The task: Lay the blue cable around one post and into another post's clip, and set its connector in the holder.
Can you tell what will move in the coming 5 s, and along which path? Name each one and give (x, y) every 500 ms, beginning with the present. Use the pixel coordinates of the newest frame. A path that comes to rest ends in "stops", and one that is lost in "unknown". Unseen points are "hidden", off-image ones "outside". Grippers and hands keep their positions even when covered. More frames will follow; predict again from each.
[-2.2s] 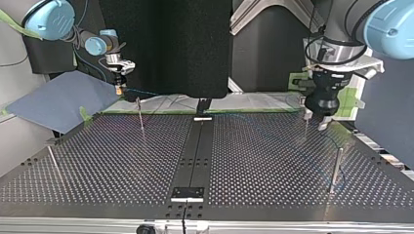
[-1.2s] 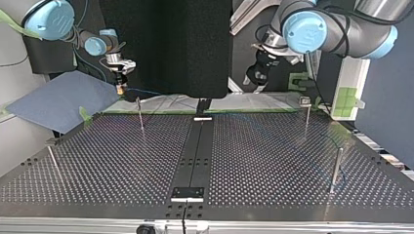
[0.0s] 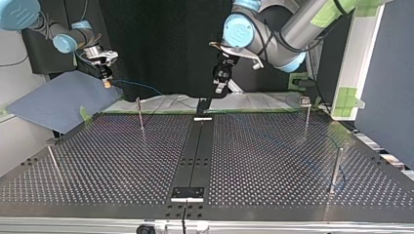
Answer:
robot's left gripper: (217, 87) (205, 78) (201, 76) (196, 82) (196, 85) (193, 91) (194, 88) (193, 90) (187, 96) (189, 94) (188, 99)
robot's right gripper: (110, 83) (116, 86) (113, 90) (117, 91) (118, 93) stops

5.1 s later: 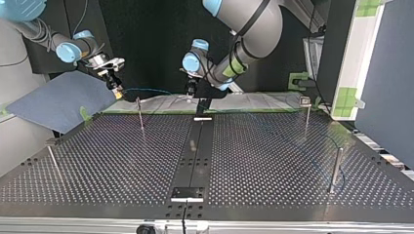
robot's left gripper: (188, 99) (189, 104) (190, 106) (187, 106) (189, 107) (190, 109) (190, 110) (189, 111) (188, 111) (187, 110) (184, 102)

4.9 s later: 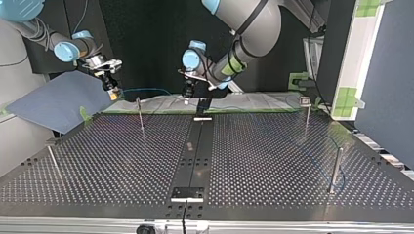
blue cable with connector: (264, 128) (260, 134) stops
robot's left gripper: (186, 104) (169, 95) (162, 97) (164, 99) (168, 102) (171, 105) (173, 106) (175, 107) stops
robot's right gripper: (116, 95) (114, 97) (109, 99) (104, 101) (106, 101) (105, 103) (104, 106) stops

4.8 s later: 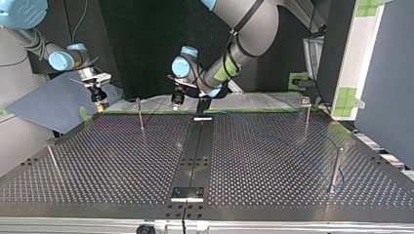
robot's left gripper: (175, 109) (176, 109) (175, 109) (173, 108) (170, 102) (168, 98) (153, 92) (153, 92) (155, 92) (156, 93) (159, 93)

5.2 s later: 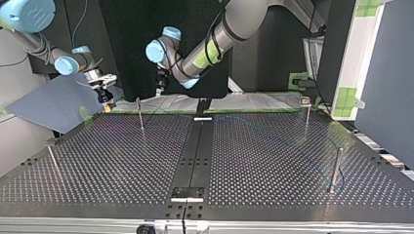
robot's left gripper: (160, 93) (161, 92) (166, 99) (169, 106) (168, 107) (171, 108) (182, 109) (197, 98) (215, 88) (227, 81) (240, 73)

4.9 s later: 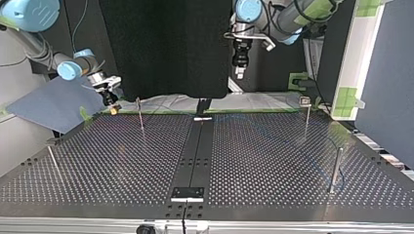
blue cable with connector: (263, 133) (262, 133) (259, 135) (255, 139) (249, 141) (244, 142) (238, 141) (233, 140) stops
robot's left gripper: (238, 75) (245, 62) (251, 47) (254, 40) stops
robot's right gripper: (116, 110) (116, 113) (112, 122) (112, 126) (102, 124) (83, 128) (66, 126) (50, 128) (51, 129) (52, 131) (53, 133)

